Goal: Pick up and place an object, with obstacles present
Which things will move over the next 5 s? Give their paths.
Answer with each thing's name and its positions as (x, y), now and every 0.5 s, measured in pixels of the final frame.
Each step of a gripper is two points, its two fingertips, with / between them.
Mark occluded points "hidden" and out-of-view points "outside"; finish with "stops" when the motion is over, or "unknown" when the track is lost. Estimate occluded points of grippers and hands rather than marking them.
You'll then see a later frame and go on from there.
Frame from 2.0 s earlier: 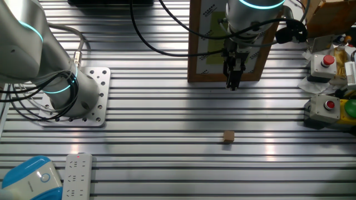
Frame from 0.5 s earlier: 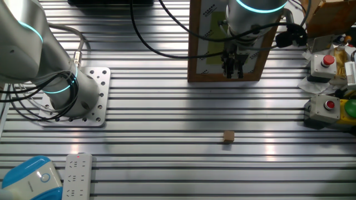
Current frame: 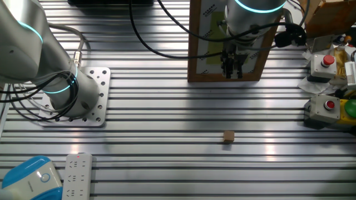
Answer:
gripper: (226, 74)/(226, 74) (226, 74)/(226, 74) (226, 74)/(226, 74) (223, 81)/(223, 81) (218, 95)/(218, 95) (216, 107)/(216, 107) (219, 115)/(219, 115) (220, 124)/(220, 124) stops

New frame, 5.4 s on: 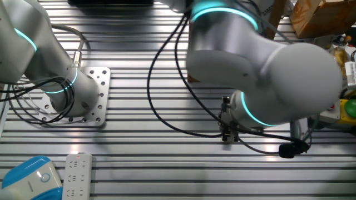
gripper: (221, 125)/(221, 125) (220, 125)/(220, 125) (221, 125)/(221, 125) (220, 124)/(220, 124) (220, 125)/(220, 125) (220, 125)/(220, 125) (222, 129)/(222, 129) (225, 136)/(225, 136) (226, 136)/(226, 136) (227, 136)/(227, 136) (229, 134)/(229, 140)

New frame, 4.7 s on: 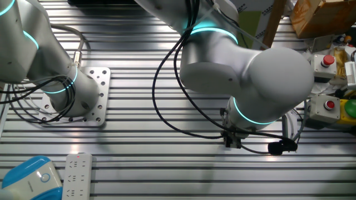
small wooden cube: (229, 137) (229, 137) (229, 137) (229, 137) (229, 137) (229, 138) (229, 138) (229, 136) (229, 135) (229, 131) (228, 124)
gripper: (228, 134)/(227, 138) (230, 134)/(230, 140) (230, 131)/(230, 143) (231, 132)/(231, 143) (231, 132)/(232, 144) (231, 133)/(232, 144) (232, 135)/(231, 142) (232, 135)/(232, 142) (232, 132)/(232, 140) (232, 126)/(231, 134) (230, 117)/(229, 125)

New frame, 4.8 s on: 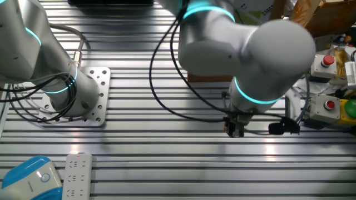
small wooden cube: (229, 127) (228, 118) (237, 108) (244, 101) (245, 99) (246, 99) (247, 99) (247, 100) (247, 100) (247, 100) (244, 92)
gripper: (231, 121)/(230, 129) (231, 115)/(230, 123) (240, 105)/(239, 113) (247, 98)/(246, 106) (250, 95)/(249, 103) (250, 95)/(249, 103) (251, 95)/(250, 103) (250, 95)/(249, 103) (249, 95)/(250, 103) (250, 95)/(250, 103) (250, 90)/(250, 98)

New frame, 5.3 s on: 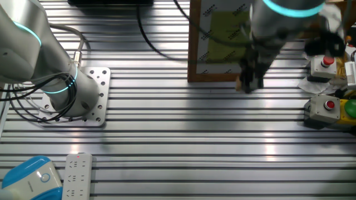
small wooden cube: (242, 84) (239, 69) (233, 52) (227, 36) (222, 26) (217, 19) (213, 8) (215, 3) hidden hidden hidden
gripper: (245, 80)/(244, 88) (241, 60)/(240, 69) (236, 44)/(235, 52) (228, 30)/(227, 38) (222, 21)/(221, 29) (218, 13)/(216, 21) (215, 4)/(213, 12) outside/(217, 4) outside outside outside

